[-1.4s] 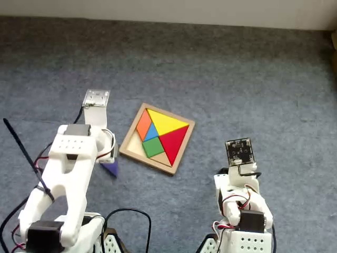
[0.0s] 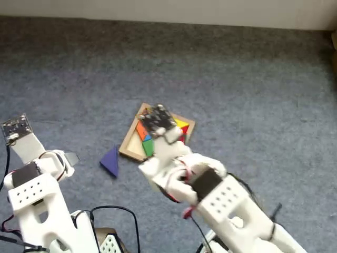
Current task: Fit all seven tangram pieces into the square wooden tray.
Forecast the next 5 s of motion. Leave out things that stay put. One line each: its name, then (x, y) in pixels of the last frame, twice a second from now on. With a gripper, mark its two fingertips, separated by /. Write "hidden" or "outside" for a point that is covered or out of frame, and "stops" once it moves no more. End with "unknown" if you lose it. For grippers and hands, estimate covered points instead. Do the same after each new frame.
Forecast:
purple triangle tangram piece: (111, 161) hidden hidden hidden hidden hidden hidden (123, 174) (126, 178) (125, 180) hidden
left gripper: (60, 170)/(78, 159) (54, 172)/(72, 160) (49, 173)/(66, 161) (45, 174)/(62, 161) stops
right gripper: (161, 171)/(151, 177) (145, 168)/(132, 173) (128, 166)/(113, 170) (118, 164)/(101, 168) (120, 165)/(100, 169) (123, 168)/(99, 174) (126, 171)/(102, 180) (129, 173)/(104, 185) (130, 176)/(104, 192) (130, 180)/(105, 198) (126, 175)/(102, 192)

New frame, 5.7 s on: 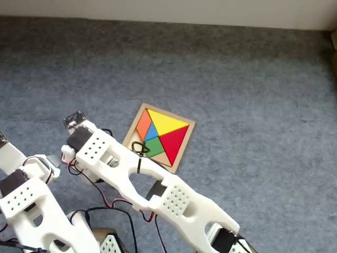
right gripper: (118, 167)/(98, 181) (112, 163)/(93, 175) (110, 159)/(91, 171) (110, 156)/(90, 167) (109, 153)/(90, 164) (123, 138)/(106, 146) (130, 139)/(114, 147) (108, 164)/(92, 178) (109, 170)/(90, 187) (105, 167)/(86, 183) (113, 162)/(98, 179)

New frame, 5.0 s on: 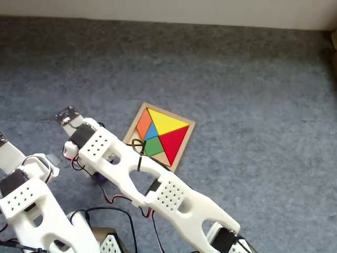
purple triangle tangram piece: (106, 171) (110, 169) (111, 169) (111, 169) (112, 169) (114, 169) (115, 169) (117, 169) stops
left gripper: (44, 174)/(60, 161) (44, 174)/(60, 161) (54, 165)/(76, 154) (91, 167)/(122, 165) (101, 171)/(131, 173) (102, 173)/(129, 177) (102, 167)/(127, 170) (101, 164)/(125, 167) (101, 170)/(125, 174) (102, 165)/(121, 168) (102, 161)/(121, 162)
right gripper: (113, 162)/(98, 179) (113, 146)/(99, 158) (133, 133)/(119, 142) (202, 146)/(188, 151) (227, 161)/(215, 164) (237, 172)/(227, 173) (240, 173)/(231, 173) (239, 175)/(230, 175) stops

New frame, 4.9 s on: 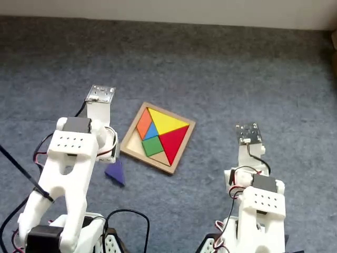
purple triangle tangram piece: (116, 171) (116, 171) (116, 172) (117, 174) (116, 176) (116, 176) (117, 176) (117, 172) (120, 163) (132, 152) (138, 146)
left gripper: (102, 158)/(116, 158) (104, 172)/(132, 176) (106, 176)/(128, 178) (106, 174)/(124, 177) (105, 170)/(123, 173) (104, 172)/(130, 178) (104, 174)/(131, 179) (106, 172)/(127, 177) (110, 164)/(128, 167) (123, 153)/(143, 154) (129, 147)/(150, 146)

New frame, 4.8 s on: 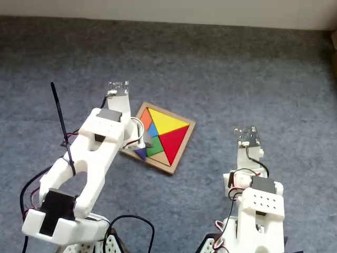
left gripper: (129, 148)/(152, 146) (129, 146)/(147, 146) (123, 146)/(138, 145) (118, 148)/(130, 146) (112, 151)/(122, 150) (108, 158)/(117, 157) (105, 167)/(113, 168) (102, 177)/(110, 178) (101, 184)/(110, 187) stops
right gripper: (237, 179)/(228, 180) (237, 179)/(228, 180) (236, 180)/(227, 181) (235, 181)/(226, 182) (235, 181)/(226, 182) (236, 179)/(227, 180) (236, 175)/(228, 176) (237, 172)/(228, 172) (236, 177)/(227, 176) (235, 180)/(227, 178) (235, 180)/(227, 178)

